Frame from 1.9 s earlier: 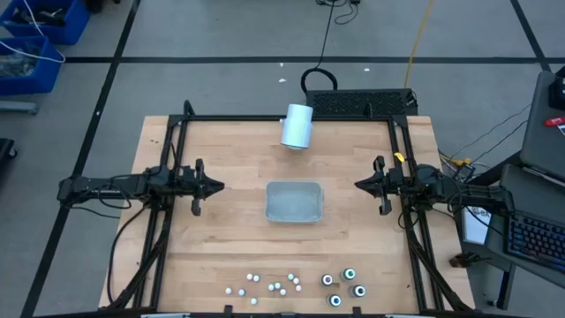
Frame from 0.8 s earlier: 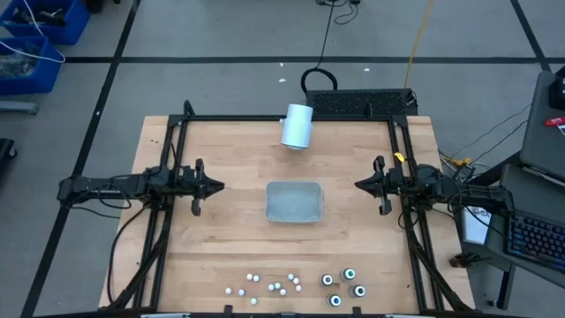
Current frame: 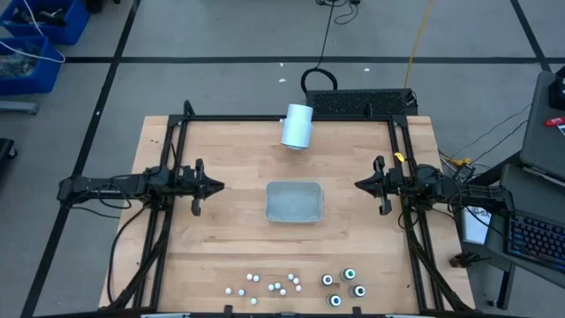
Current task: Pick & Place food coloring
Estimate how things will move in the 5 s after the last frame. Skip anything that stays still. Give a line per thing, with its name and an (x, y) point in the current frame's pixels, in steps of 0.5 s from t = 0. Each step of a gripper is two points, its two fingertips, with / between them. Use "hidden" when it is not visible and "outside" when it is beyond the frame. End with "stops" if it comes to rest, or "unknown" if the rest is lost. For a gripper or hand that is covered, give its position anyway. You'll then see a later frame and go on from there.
robot's left gripper: (226, 185)/(226, 188) (226, 185)/(226, 188) (225, 184)/(225, 187) (225, 183)/(225, 186) (228, 190)/(227, 193) (230, 182)/(231, 183) (231, 177)/(231, 177) (232, 173)/(232, 174) (244, 168)/(245, 170) stops
robot's right gripper: (354, 186)/(354, 186) (354, 186)/(354, 186) (354, 186)/(354, 186) (354, 186)/(354, 186) (353, 186)/(353, 186) (353, 187)/(353, 187) (353, 187)/(353, 187) (353, 186)/(353, 186) (357, 188)/(357, 188) (352, 190)/(352, 190) (356, 224)/(356, 224)

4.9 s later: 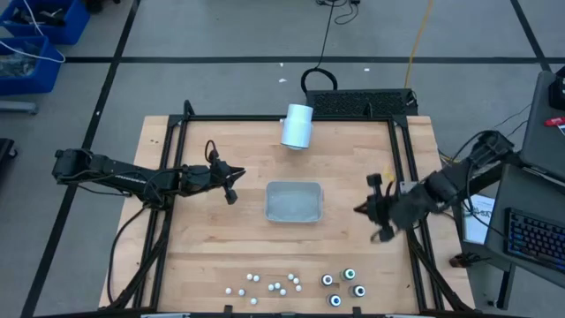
robot's left gripper: (246, 169)/(247, 171) (246, 169)/(247, 171) (247, 171)/(248, 174) (249, 170)/(250, 173) (250, 174)/(251, 177) (250, 177)/(250, 180) (249, 182)/(250, 185) stops
robot's right gripper: (354, 211)/(354, 211) (356, 264)/(356, 264) (361, 279)/(361, 275) (355, 280)/(354, 267) (345, 277)/(346, 264) (361, 316)/(356, 301) (365, 313)/(361, 298) (363, 306)/(360, 292) (360, 299)/(358, 286) (360, 297)/(359, 289) (368, 300)/(366, 293)

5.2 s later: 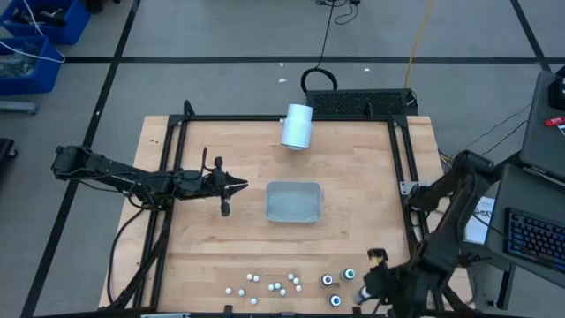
blue food coloring bottle: (362, 295) (310, 230) (285, 198) hidden hidden hidden (274, 193) stops
robot's left gripper: (249, 182)/(250, 185) (249, 182)/(250, 185) (249, 183)/(249, 185) (249, 182)/(249, 185) (249, 182)/(249, 185) (249, 182)/(249, 185) (249, 182)/(249, 185) (248, 188)/(249, 190) (249, 192)/(249, 195) (250, 189)/(250, 192) (271, 195)/(271, 199)
robot's right gripper: (368, 297)/(366, 289) (317, 227)/(315, 220) (286, 191)/(286, 185) (278, 193)/(278, 187) (276, 194)/(277, 187) (274, 195)/(274, 180) (285, 200)/(285, 182) (334, 208)/(334, 204) (344, 208)/(344, 208) (361, 209)/(361, 209) (360, 210)/(360, 210)

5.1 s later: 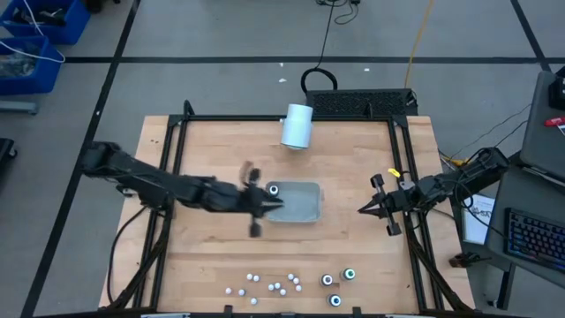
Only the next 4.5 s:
purple food coloring bottle: (327, 280) (327, 280) (327, 280) hidden hidden hidden hidden hidden hidden (283, 213)
robot's left gripper: (288, 204)/(288, 207) (329, 257)/(325, 270) (332, 263)/(327, 285) (334, 269)/(330, 292) (335, 272)/(330, 294) (334, 273)/(331, 292) (331, 278)/(330, 286) (314, 248)/(313, 257) (294, 227)/(295, 236) (286, 203)/(288, 212)

